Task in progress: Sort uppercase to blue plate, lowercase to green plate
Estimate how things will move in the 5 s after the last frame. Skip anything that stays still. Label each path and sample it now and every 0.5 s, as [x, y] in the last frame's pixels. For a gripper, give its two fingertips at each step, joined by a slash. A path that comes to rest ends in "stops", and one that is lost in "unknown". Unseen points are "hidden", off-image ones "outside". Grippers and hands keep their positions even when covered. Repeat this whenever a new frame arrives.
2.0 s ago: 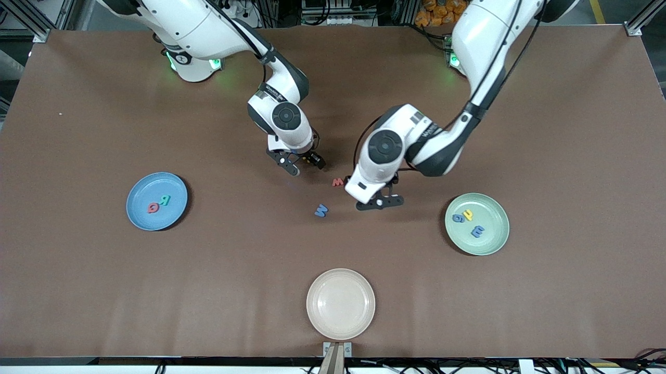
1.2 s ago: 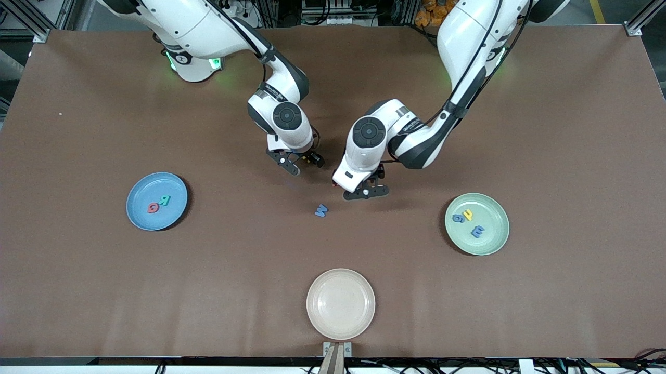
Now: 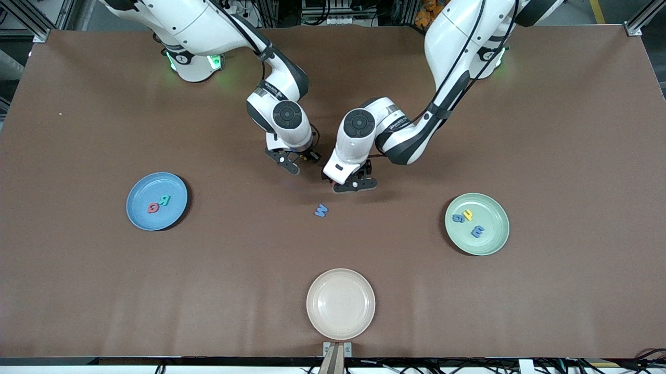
robot's left gripper: [330, 181]/[356, 177] [328, 181]/[354, 177] [328, 181]/[353, 178] [326, 181]/[352, 178] [326, 181]/[350, 179] [325, 181]/[349, 179] [326, 181]/[347, 179] stops
robot's right gripper: [301, 152]/[309, 158] [302, 152]/[309, 158] [296, 155]/[304, 160] [276, 165]/[284, 169] [258, 170]/[267, 174] [213, 182]/[222, 184] [160, 193]/[170, 193] [141, 189]/[152, 187] [139, 191]/[159, 185] [142, 191]/[165, 188] [184, 189]/[208, 191]

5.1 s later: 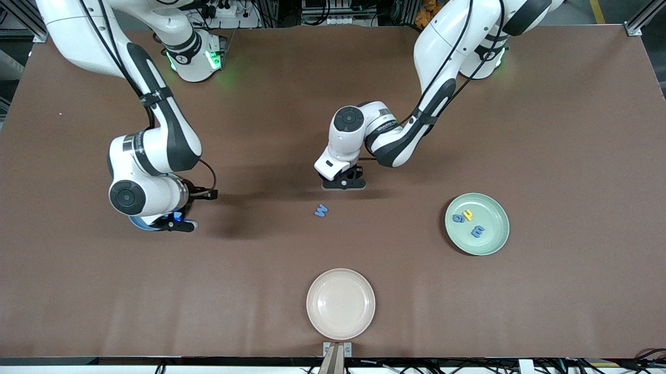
robot's left gripper: [332, 184]/[343, 183] [333, 185]/[344, 185] [353, 196]/[364, 195] [428, 218]/[441, 217] [475, 222]/[488, 221] [479, 223]/[506, 223] [492, 217]/[528, 217] [504, 196]/[545, 194] [522, 174]/[564, 169] [532, 154]/[576, 151] [546, 146]/[589, 144]
robot's right gripper: [189, 189]/[213, 192] [232, 189]/[253, 199] [263, 190]/[282, 202] [280, 194]/[299, 206] [304, 197]/[322, 209] [311, 203]/[329, 215] [311, 206]/[328, 217] [313, 207]/[327, 216] [316, 209]/[324, 214] [316, 209]/[324, 214] [305, 213]/[314, 218]

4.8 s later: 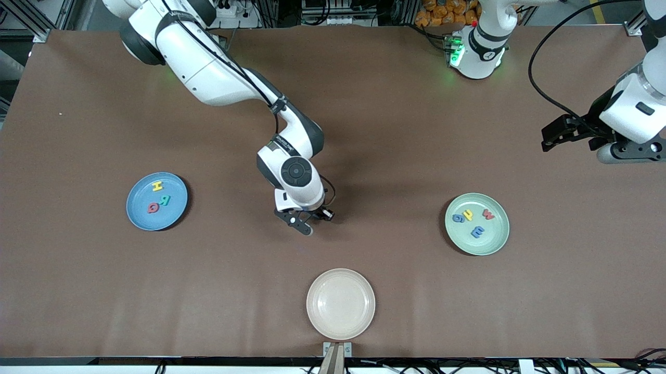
robot's right gripper: [314, 211]/[322, 216] [291, 217]/[300, 221] [261, 220]/[271, 221] [215, 228]/[225, 226] [159, 225]/[169, 221] [158, 206]/[167, 203] [167, 202]/[176, 199] [164, 203]/[180, 198] [158, 204]/[179, 198] [123, 199]/[151, 193] [80, 176]/[116, 173]

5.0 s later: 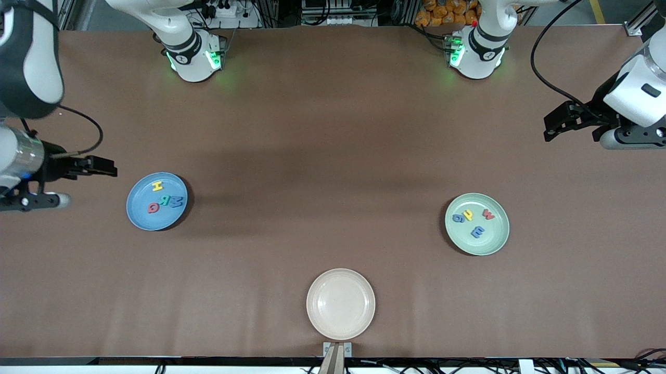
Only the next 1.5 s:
robot's right gripper: [80, 176]/[117, 173] [61, 146]/[100, 144] stops

